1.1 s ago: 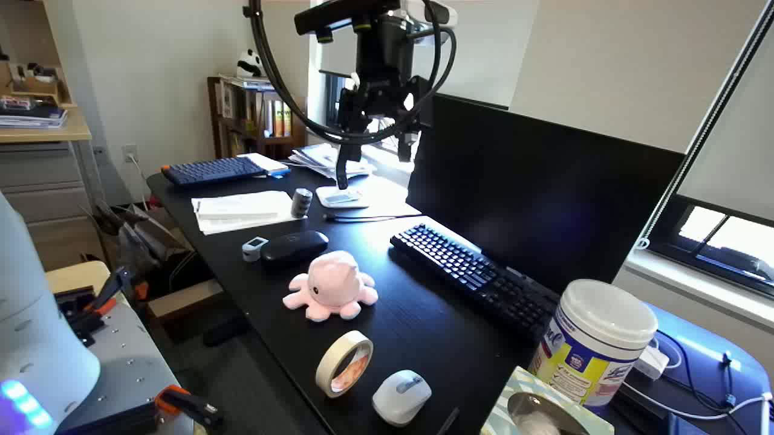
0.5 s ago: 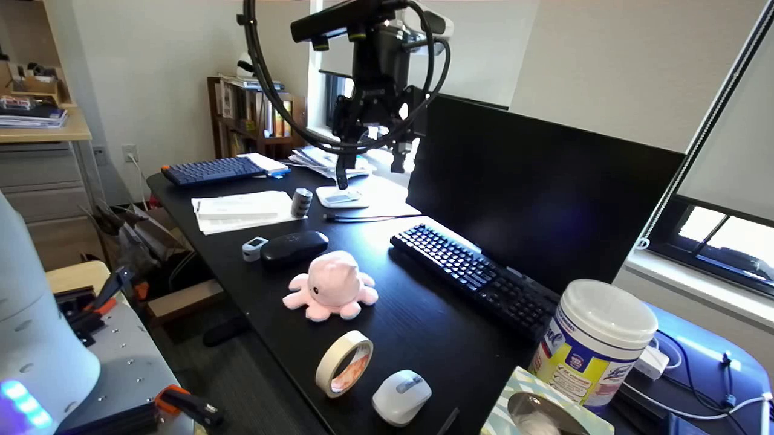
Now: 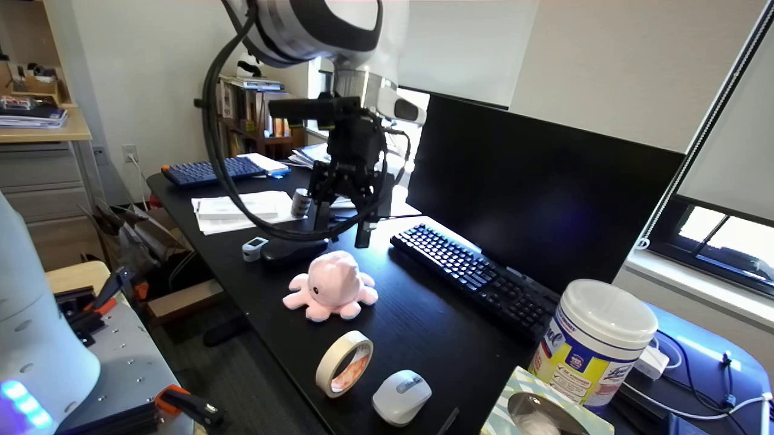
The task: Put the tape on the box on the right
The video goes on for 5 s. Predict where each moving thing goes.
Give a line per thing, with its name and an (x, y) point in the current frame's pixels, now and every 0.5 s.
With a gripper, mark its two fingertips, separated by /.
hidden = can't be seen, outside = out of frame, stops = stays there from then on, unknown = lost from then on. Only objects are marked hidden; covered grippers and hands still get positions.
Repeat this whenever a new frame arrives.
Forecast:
roll of masking tape: (345, 364) (345, 364) (345, 364) (346, 363) (351, 359) (382, 339) (464, 286) (525, 331) (549, 393) (547, 409) (566, 405)
robot gripper: (319, 234)/(362, 247) (320, 276)/(355, 305) (330, 307)/(363, 342) (345, 322)/(374, 353) (359, 335)/(374, 352) (396, 324)/(402, 332) (476, 262)/(484, 273) (539, 319)/(548, 332) (565, 375)/(573, 390) (561, 392)/(568, 407) (576, 385)/(584, 399)

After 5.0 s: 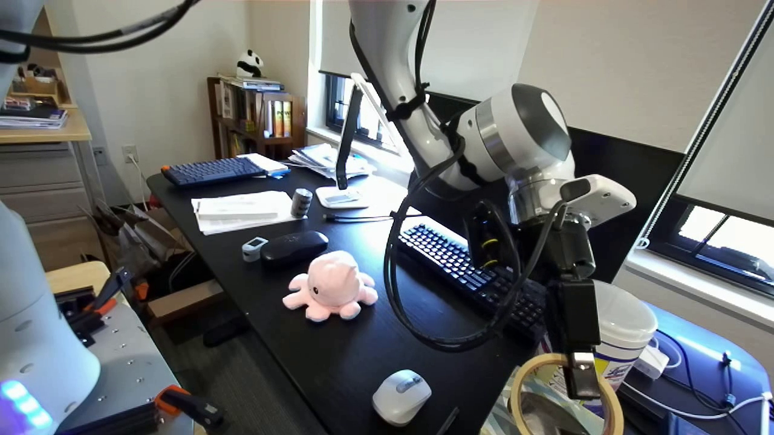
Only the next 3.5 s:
roll of masking tape: (566, 405) (580, 406) (541, 407) (520, 412) (514, 414) stops
patterned tissue box: (543, 417) (543, 417) (526, 419) (505, 424) (498, 425) stops
robot gripper: (576, 385)/(584, 399) (581, 384)/(592, 395) (544, 387)/(553, 395) (513, 386)/(541, 396) (487, 351)/(517, 353) (463, 299)/(485, 287) (424, 242)/(445, 230) (377, 182)/(402, 176)

